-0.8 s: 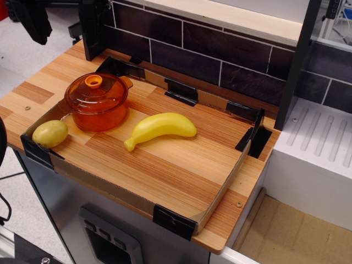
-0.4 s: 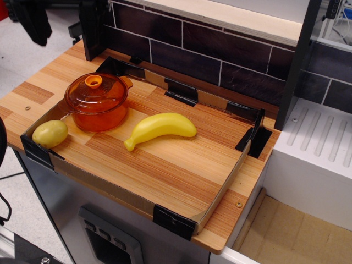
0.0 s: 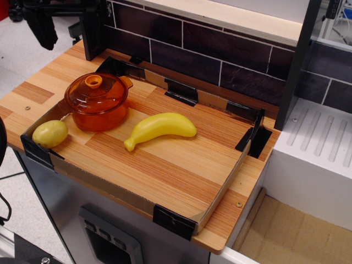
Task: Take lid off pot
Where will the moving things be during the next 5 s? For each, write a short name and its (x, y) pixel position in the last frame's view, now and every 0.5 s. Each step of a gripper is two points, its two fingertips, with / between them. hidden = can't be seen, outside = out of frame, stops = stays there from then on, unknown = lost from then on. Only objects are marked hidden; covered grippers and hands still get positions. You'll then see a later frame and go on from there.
orange transparent lid: (96, 92) (96, 92) (96, 92) (96, 92) (98, 92) (101, 88) (104, 66) (124, 77) (161, 119) (183, 154) (184, 168)
black robot gripper: (49, 49)/(97, 48) (57, 56)/(102, 55) (65, 70)/(108, 70) (73, 84)/(113, 84) (81, 87)/(110, 88) (88, 84)/(107, 84) (90, 62)/(111, 61) (108, 71)/(131, 70) (146, 113)/(172, 115) (170, 149)/(194, 153) (173, 164)/(196, 168)

